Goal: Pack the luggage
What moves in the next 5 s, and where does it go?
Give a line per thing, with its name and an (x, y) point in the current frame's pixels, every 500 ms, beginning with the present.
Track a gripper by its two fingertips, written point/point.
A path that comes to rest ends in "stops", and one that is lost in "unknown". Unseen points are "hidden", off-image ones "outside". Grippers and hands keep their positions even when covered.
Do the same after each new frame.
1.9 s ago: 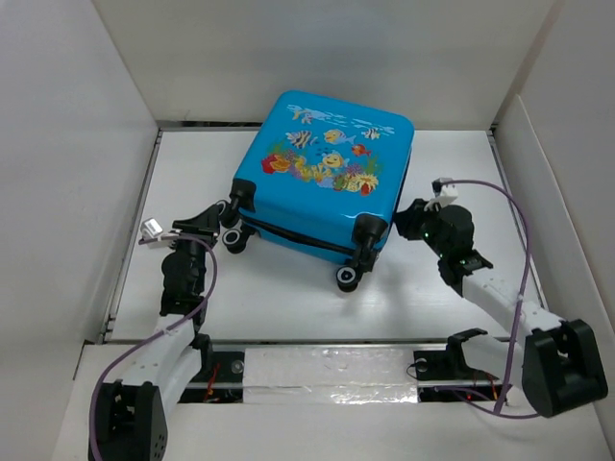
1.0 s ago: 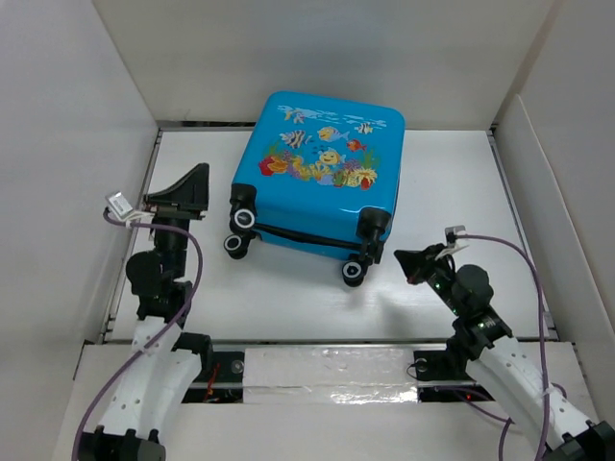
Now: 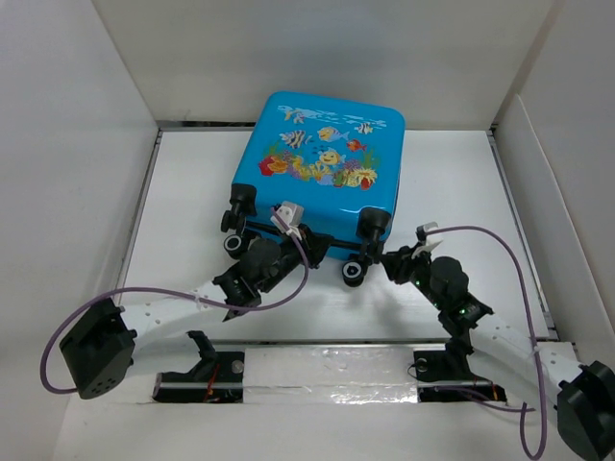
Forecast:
blue fish-print suitcase: (318, 179) (317, 178) (318, 179) (323, 177) (328, 174) (333, 170) stops
robot's left gripper: (330, 235)/(332, 236) (337, 247)/(340, 248) (361, 247)/(363, 249) (372, 244)/(374, 246) (391, 244)/(396, 247) (397, 201)/(420, 213) (278, 188)/(283, 187) (344, 242)/(359, 245) (356, 231)/(377, 234) (358, 229)/(371, 229) (360, 228)/(366, 228)
robot's right gripper: (380, 254)/(386, 252) (376, 248)/(382, 246) (375, 252)/(375, 252) (372, 263)/(372, 263) (358, 262)/(358, 262) (307, 266)/(307, 266) (328, 262)/(328, 261) (400, 210)/(427, 211) (399, 215)/(427, 214) (395, 212)/(412, 210) (393, 214)/(411, 213)

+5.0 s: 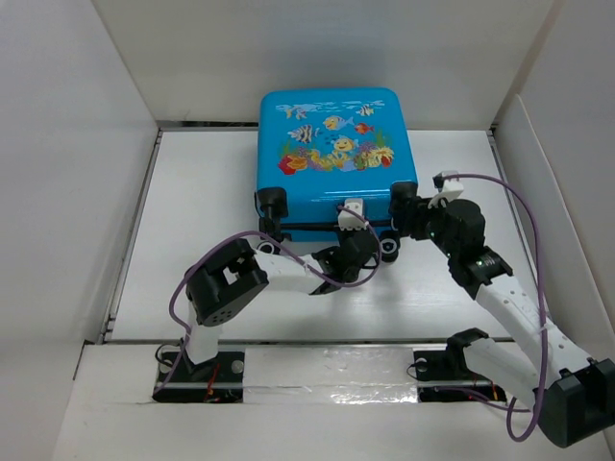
blue fish-print suitcase: (335, 168) (336, 168) (337, 169) (339, 171) (339, 171) (339, 171) (341, 170) (350, 169) (353, 168) stops
robot's left gripper: (360, 228)/(366, 228) (351, 227)/(354, 227) (345, 227)/(347, 227) (315, 211)/(332, 211) (237, 212)/(260, 201) (257, 220)/(278, 214) (272, 222)/(286, 219) (291, 221)/(304, 218) (300, 222)/(317, 219) (278, 218)/(281, 217) (304, 254)/(315, 253)
robot's right gripper: (393, 214)/(411, 213) (395, 215)/(412, 214) (395, 216)/(412, 214) (392, 230)/(411, 224) (359, 253)/(372, 250) (360, 237)/(370, 236) (361, 234)/(361, 234) (321, 240)/(321, 240) (290, 243)/(295, 242) (316, 271)/(317, 271) (332, 254)/(345, 248)

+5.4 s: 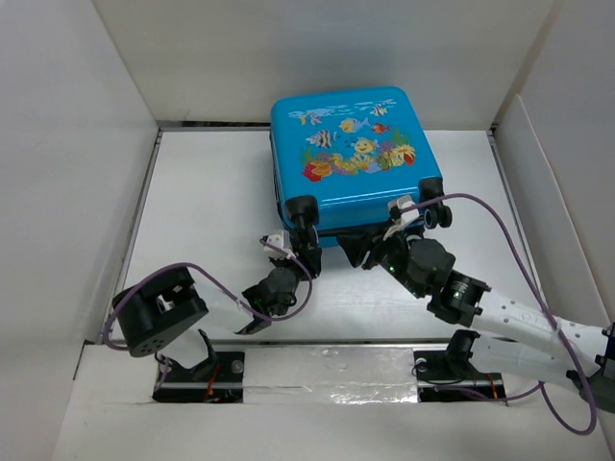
blue fish-print suitcase: (355, 170) (354, 167) (354, 167) (354, 167) (353, 167) (355, 167) (366, 167) stops
robot's left gripper: (307, 247)/(318, 246) (306, 237)/(312, 237) (299, 236)/(302, 236) (293, 237)/(295, 237) (294, 241)/(296, 241) (288, 245)/(305, 245) (276, 248)/(284, 247) (307, 229)/(316, 229) (337, 234)/(345, 236) (340, 239)/(347, 241) (342, 240)/(349, 243)
robot's right gripper: (336, 236)/(348, 230) (335, 249)/(345, 243) (314, 235)/(336, 223) (286, 239)/(306, 230) (281, 227)/(295, 224) (285, 225)/(298, 224) (338, 237)/(351, 234) (387, 240)/(396, 237) (367, 257)/(373, 254) (359, 247)/(367, 244) (359, 243)/(362, 242)

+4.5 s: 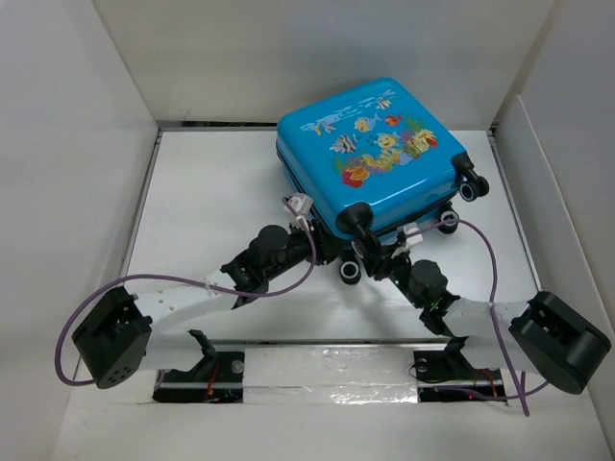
robot's left gripper: (340, 238)/(347, 241) (342, 240)/(349, 243) (346, 229)/(353, 231) (365, 228)/(371, 230) (366, 230)/(380, 232) (305, 176)/(311, 176) (326, 233)/(336, 234) (343, 237)/(358, 241) (348, 238)/(356, 241) (350, 240)/(354, 241) (325, 227)/(328, 228)
robot's right gripper: (359, 247)/(366, 244) (360, 244)/(362, 243) (354, 247)/(354, 247) (346, 250)/(346, 250) (305, 240)/(305, 240) (332, 261)/(334, 260) (378, 212)/(405, 211) (368, 229)/(395, 221) (359, 234)/(380, 226) (363, 232)/(378, 226) (366, 232)/(381, 226)

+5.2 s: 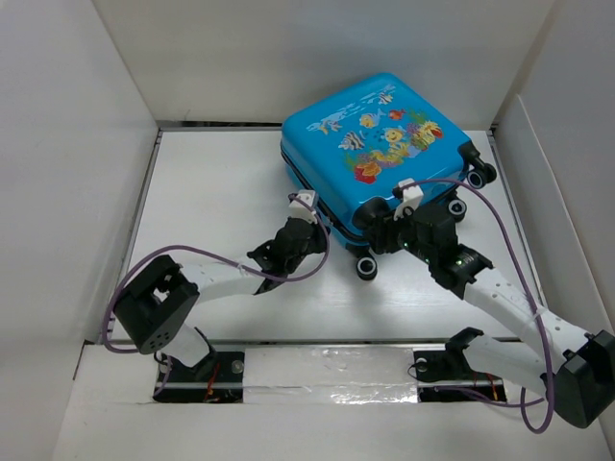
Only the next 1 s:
blue fish-print suitcase: (378, 163) (374, 169) (369, 178)
robot's left gripper: (323, 227)/(326, 227) (270, 213)/(303, 209) (245, 214)/(276, 207)
robot's right gripper: (365, 232)/(380, 226) (358, 241)/(373, 234) (316, 263)/(342, 242)

